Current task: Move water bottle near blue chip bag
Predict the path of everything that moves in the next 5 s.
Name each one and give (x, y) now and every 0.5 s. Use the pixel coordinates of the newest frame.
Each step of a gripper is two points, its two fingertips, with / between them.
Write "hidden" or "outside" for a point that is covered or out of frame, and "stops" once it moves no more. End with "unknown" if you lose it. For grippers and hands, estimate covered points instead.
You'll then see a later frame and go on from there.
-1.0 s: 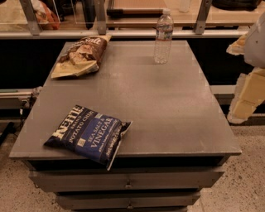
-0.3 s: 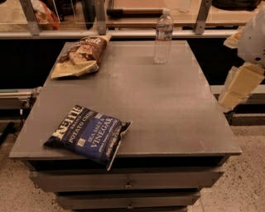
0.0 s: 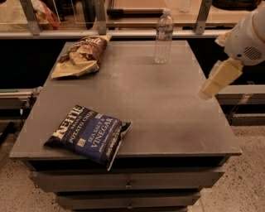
clear plastic water bottle: (164, 38) (164, 38) (164, 38) (164, 38) (164, 38) (164, 38) (164, 38) (164, 38) (165, 36) (161, 39) (156, 46)
robot gripper with yellow fingers: (202, 96)/(216, 41) (191, 88)/(207, 39) (179, 79)/(200, 37) (168, 71)/(194, 35) (159, 63)/(187, 34) (154, 56)/(182, 30) (151, 48)/(178, 26) (152, 42)/(167, 29) (155, 39)/(161, 32) (152, 41)/(157, 34) (147, 49)/(152, 40)

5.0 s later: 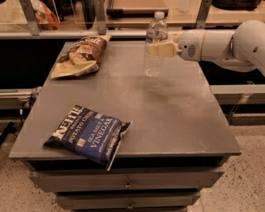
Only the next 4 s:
clear plastic water bottle: (156, 46) (144, 57) (132, 65) (124, 70) (119, 75) (115, 79) (112, 80) (111, 78) (110, 77)
robot gripper with yellow fingers: (147, 49)/(152, 40) (136, 60)/(139, 50) (124, 70)/(127, 58) (116, 76)/(119, 63) (112, 83)/(114, 69) (108, 87)/(111, 72) (106, 88)/(108, 73) (106, 90)/(110, 68) (110, 104)/(118, 56)

